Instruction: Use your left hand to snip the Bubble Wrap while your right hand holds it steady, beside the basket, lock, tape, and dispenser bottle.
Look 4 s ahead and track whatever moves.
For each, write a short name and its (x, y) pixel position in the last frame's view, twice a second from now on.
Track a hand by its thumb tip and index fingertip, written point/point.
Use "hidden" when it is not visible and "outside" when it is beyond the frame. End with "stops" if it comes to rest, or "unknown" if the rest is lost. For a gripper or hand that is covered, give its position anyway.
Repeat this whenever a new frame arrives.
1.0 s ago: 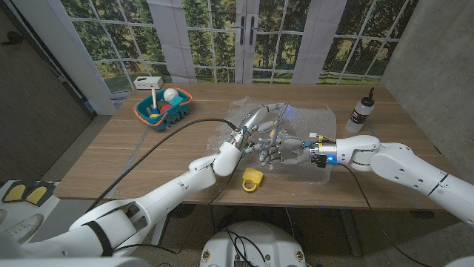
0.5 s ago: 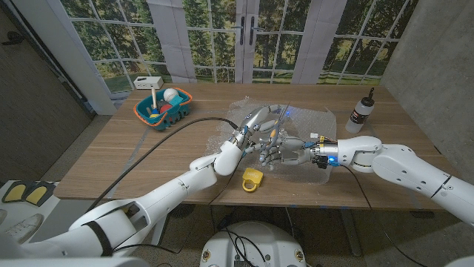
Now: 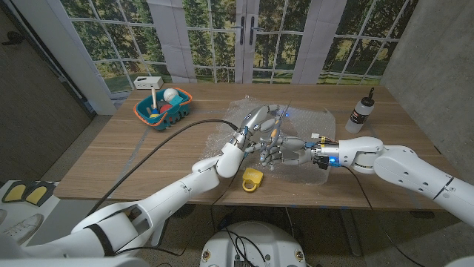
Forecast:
clear bubble wrap sheet: (274, 139) (271, 139) (270, 139) (269, 139) (268, 139) (267, 139) (266, 139) (265, 139) (262, 138)
left robot hand: (279, 121)/(282, 108) (277, 118)/(282, 108) (275, 117)/(279, 106) (274, 117)/(277, 105) (273, 117)/(276, 106) (272, 117)/(276, 106) (270, 116)/(275, 105) (268, 115)/(273, 103) (263, 114)/(268, 100)
right robot hand: (260, 139)/(261, 161) (260, 139)/(261, 161) (259, 139)/(262, 161) (257, 143)/(264, 161) (255, 146)/(266, 160) (254, 147)/(267, 158) (254, 145)/(269, 156) (256, 143)/(270, 153) (257, 140)/(271, 151)

